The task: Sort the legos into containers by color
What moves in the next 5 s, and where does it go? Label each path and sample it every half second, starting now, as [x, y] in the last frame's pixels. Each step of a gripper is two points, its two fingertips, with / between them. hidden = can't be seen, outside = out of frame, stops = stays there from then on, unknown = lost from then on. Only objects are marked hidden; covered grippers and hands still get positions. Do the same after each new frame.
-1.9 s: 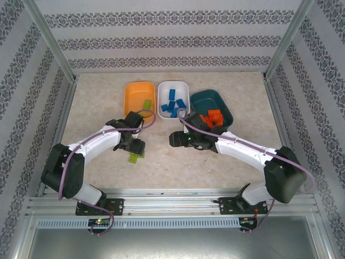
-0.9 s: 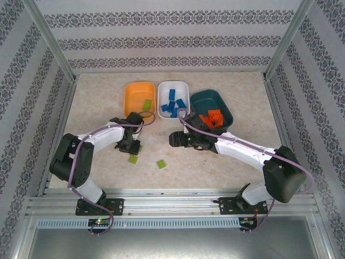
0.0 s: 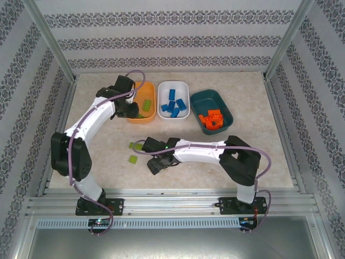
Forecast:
square green lego brick: hidden hidden hidden hidden hidden hidden hidden [149, 90] [139, 103] [136, 107] [135, 107]
robot's left gripper: [130, 114]/[135, 114] [135, 108]/[140, 108] [137, 107]/[147, 108] [129, 100]/[145, 101] [117, 122]/[136, 122] [113, 139]/[132, 141] [110, 136]/[130, 138] [110, 135]/[130, 139] [111, 136]/[131, 140] [112, 136]/[132, 140] [114, 138]/[133, 141]
robot's right gripper: [155, 167]/[168, 159] [159, 167]/[164, 163] [166, 166]/[171, 162] [168, 160]/[173, 157] [169, 142]/[175, 141] [176, 113]/[182, 113] [165, 93]/[171, 95] [148, 88]/[153, 91] [140, 95]/[146, 98] [138, 93]/[146, 98] [140, 107]/[150, 109]

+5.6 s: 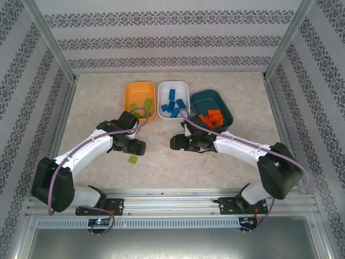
square green lego brick: [133, 159] [133, 159] hidden hidden hidden hidden [137, 105] [136, 104] hidden [136, 104] [136, 104]
robot's left gripper: [126, 148]/[141, 151] [127, 159]/[140, 161] [128, 162]/[137, 164] [132, 160]/[138, 160] [134, 117]/[140, 117] [136, 106]/[141, 105] [136, 105]/[143, 104] [129, 100]/[141, 99] [125, 118]/[143, 118] [128, 142]/[146, 143] [126, 145]/[145, 147]
robot's right gripper: [172, 145]/[183, 146] [173, 144]/[183, 145] [177, 145]/[188, 147] [177, 145]/[187, 146] [173, 142]/[184, 143] [174, 144]/[184, 145] [170, 148]/[182, 148] [167, 148]/[180, 148] [170, 146]/[183, 146] [176, 150]/[190, 150] [177, 149]/[192, 149]

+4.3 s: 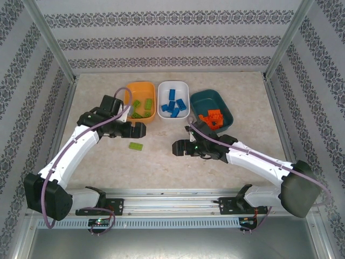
long green lego brick: [136, 146] [136, 146] [136, 146] hidden hidden hidden [136, 146] [139, 131] [141, 112] [139, 95] [143, 93]
robot's left gripper: [125, 132]/[143, 132] [127, 144]/[145, 146] [125, 146]/[144, 149] [126, 147]/[143, 150] [127, 147]/[143, 150] [130, 147]/[142, 149] [131, 147]/[142, 149] [138, 135]/[149, 135] [142, 114]/[150, 108] [137, 94]/[143, 86] [138, 96]/[144, 88]
robot's right gripper: [174, 149]/[188, 149] [176, 149]/[191, 150] [177, 150]/[192, 150] [177, 150]/[192, 151] [177, 151]/[192, 151] [178, 151]/[193, 152] [178, 151]/[193, 152] [178, 151]/[193, 152] [178, 152]/[193, 153] [177, 155]/[192, 156] [175, 159]/[189, 160]

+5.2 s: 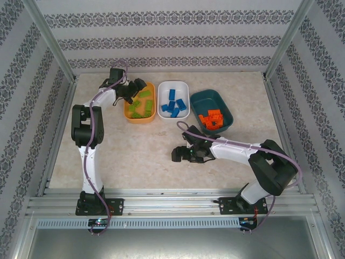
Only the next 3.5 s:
robot's left gripper: [137, 97]/[145, 87] [134, 94]/[143, 83] [116, 101]/[130, 92] [104, 116]/[121, 111] [96, 118]/[116, 115] [97, 124]/[116, 123] [105, 124]/[123, 125] [99, 122]/[118, 122]
robot's right gripper: [174, 159]/[189, 160] [174, 154]/[189, 154] [199, 120]/[217, 122] [220, 103]/[240, 101] [219, 119]/[238, 117] [222, 118]/[241, 118] stops

